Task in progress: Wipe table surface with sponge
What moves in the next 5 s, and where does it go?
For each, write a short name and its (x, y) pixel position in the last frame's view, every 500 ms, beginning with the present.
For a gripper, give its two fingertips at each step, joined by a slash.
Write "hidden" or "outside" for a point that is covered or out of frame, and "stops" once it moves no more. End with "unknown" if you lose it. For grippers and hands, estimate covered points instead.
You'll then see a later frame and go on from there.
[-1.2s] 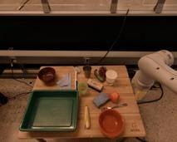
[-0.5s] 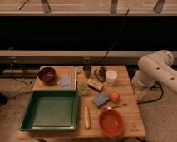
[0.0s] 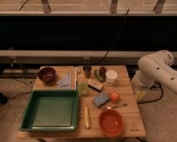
robot's right gripper: (134, 102)/(130, 85) (134, 102)/(130, 85) (134, 102)/(130, 85) (133, 101)/(128, 85) (117, 100)/(113, 85) (111, 100)/(106, 86) (107, 103)/(102, 90) (106, 105)/(101, 92) (105, 106)/(100, 93) (103, 102)/(102, 97) (102, 98)/(102, 97)

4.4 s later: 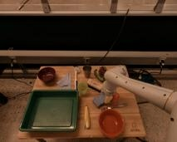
blue sponge: (101, 100) (99, 101) (97, 102) (98, 103) (102, 99) (98, 97) (95, 101) (99, 102) (102, 100) (101, 97) (100, 94)
orange-red round fruit: (115, 97) (114, 97) (114, 97) (115, 97) (116, 96) (120, 94) hidden hidden hidden hidden hidden
robot's right gripper: (103, 103)/(101, 96) (103, 98)/(103, 97) (99, 100)/(98, 99) (100, 102)/(100, 101) (104, 97)/(104, 96) (100, 95)/(100, 94) (95, 100)/(95, 99) (99, 102)/(99, 101) (110, 97)/(110, 96) (110, 91)/(110, 90) (102, 94)/(102, 93)

